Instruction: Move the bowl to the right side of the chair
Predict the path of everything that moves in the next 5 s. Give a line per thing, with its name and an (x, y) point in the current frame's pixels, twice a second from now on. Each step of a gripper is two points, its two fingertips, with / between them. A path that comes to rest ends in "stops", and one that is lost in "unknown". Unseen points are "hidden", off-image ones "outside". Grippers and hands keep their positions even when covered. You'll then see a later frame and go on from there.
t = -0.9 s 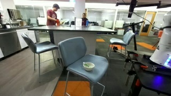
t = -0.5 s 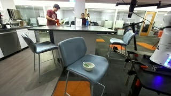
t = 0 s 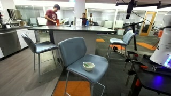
white bowl: (89, 67) (89, 67) (89, 67) (89, 67) (89, 67) (89, 66) (89, 65) (90, 63) (91, 59) (93, 60) (93, 60)
gripper: (128, 17)/(127, 19) (116, 34)/(114, 36) (110, 49)/(107, 52) (103, 58)/(99, 60) (98, 63)/(94, 65) (94, 66)/(92, 67) (92, 66)/(92, 66) (94, 63)/(93, 63) (96, 58)/(95, 58) (97, 60)/(96, 60) (98, 60)/(95, 60)

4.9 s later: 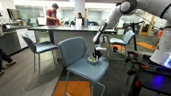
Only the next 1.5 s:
gripper: (98, 60)/(96, 60) (98, 57)/(93, 57) (99, 51)/(94, 53) (98, 43)/(95, 45)

